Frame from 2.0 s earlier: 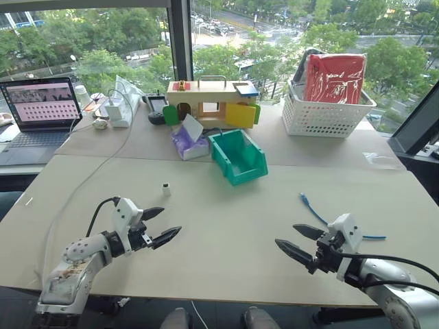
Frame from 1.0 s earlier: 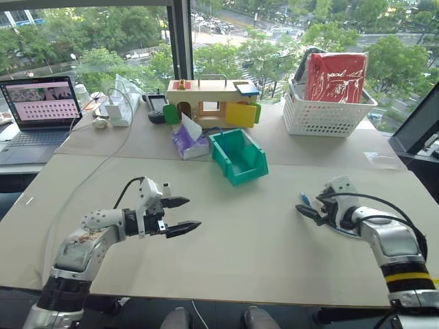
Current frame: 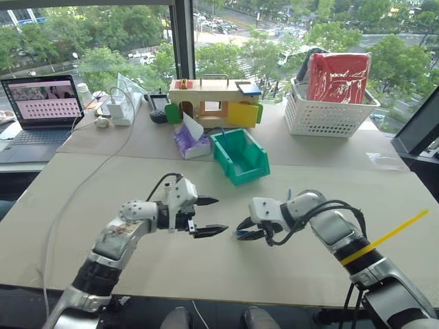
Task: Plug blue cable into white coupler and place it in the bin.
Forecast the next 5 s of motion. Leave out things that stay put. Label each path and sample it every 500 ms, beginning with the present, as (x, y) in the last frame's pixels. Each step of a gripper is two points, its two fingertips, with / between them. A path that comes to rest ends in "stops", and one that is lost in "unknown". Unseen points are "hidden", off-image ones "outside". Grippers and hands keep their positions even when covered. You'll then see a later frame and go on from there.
blue ethernet cable: (272, 223) (273, 223) (275, 224) (283, 215) (304, 191) (300, 206) (305, 204) (307, 199) (301, 197) (302, 201) (307, 199)
left gripper: (219, 200)/(229, 227) (235, 214)/(241, 242) (243, 231)/(244, 236) (252, 219)/(254, 224) (275, 202)/(275, 206) (274, 213)/(274, 218) (266, 205)/(269, 216) (242, 184)/(252, 212) (151, 153)/(176, 160) (150, 190)/(178, 190) (167, 184)/(177, 183)
right gripper: (237, 229)/(237, 238) (284, 206)/(279, 229) (320, 206)/(308, 231) (312, 208)/(296, 219) (274, 197)/(275, 203) (270, 194)/(273, 208) (278, 202)/(279, 208) (284, 197)/(285, 204) (281, 194)/(281, 201) (280, 199)/(281, 206) (283, 198)/(285, 205)

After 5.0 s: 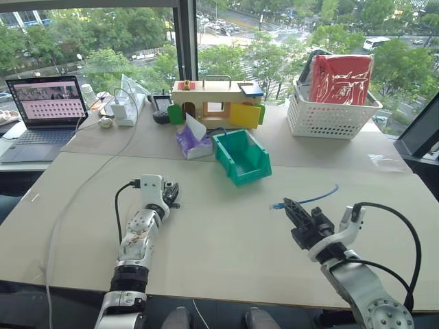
blue ethernet cable: (307, 199) (317, 188) (294, 201) (293, 191) (286, 193) (286, 193) (287, 192) (287, 191) (287, 188) (289, 190) (292, 191)
white coupler: (169, 188) (235, 207) (254, 219) (256, 220) (254, 219) (254, 219) (254, 220) (254, 220) stops
left gripper: (167, 184)/(177, 183) (241, 204)/(246, 212) (259, 219)/(264, 226) (261, 219)/(265, 225) (259, 219)/(265, 225) (259, 219)/(265, 225) (259, 219)/(265, 225) (259, 219)/(265, 225) (259, 221)/(264, 228) (261, 223)/(265, 230) (261, 223)/(266, 231)
right gripper: (283, 198)/(285, 205) (287, 193)/(288, 199) (268, 209)/(269, 216) (266, 200)/(268, 206) (262, 203)/(264, 209) (263, 204)/(264, 210) (263, 205)/(264, 211) (263, 206)/(265, 212) (262, 207)/(263, 213) (264, 210)/(266, 217) (265, 211)/(267, 217)

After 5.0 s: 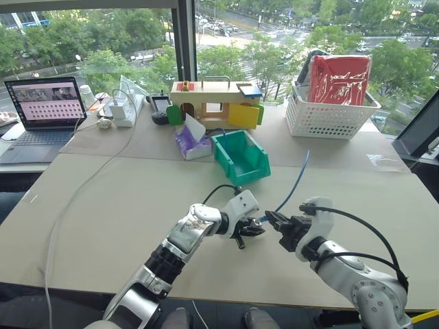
blue ethernet cable: (292, 191) (292, 190) (291, 189) (292, 189) (291, 189) (288, 188) (276, 191) (274, 192) (285, 184) (304, 172) (300, 139)
white coupler: (257, 223) (257, 223) (257, 223) (257, 223) (258, 224) (257, 224) (255, 226) (256, 229) (264, 222) (278, 209) (271, 178)
left gripper: (261, 223)/(266, 231) (261, 223)/(266, 231) (261, 223)/(266, 231) (262, 224)/(267, 232) (263, 225)/(268, 232) (261, 225)/(267, 232) (260, 226)/(265, 233) (260, 228)/(266, 235) (258, 226)/(265, 238) (252, 222)/(265, 241) (239, 211)/(255, 231)
right gripper: (265, 211)/(267, 217) (265, 211)/(267, 217) (265, 212)/(267, 218) (265, 212)/(268, 219) (266, 213)/(268, 219) (264, 212)/(266, 219) (260, 212)/(260, 218) (259, 213)/(260, 219) (269, 207)/(270, 212) (287, 193)/(287, 198) (279, 160)/(279, 165)

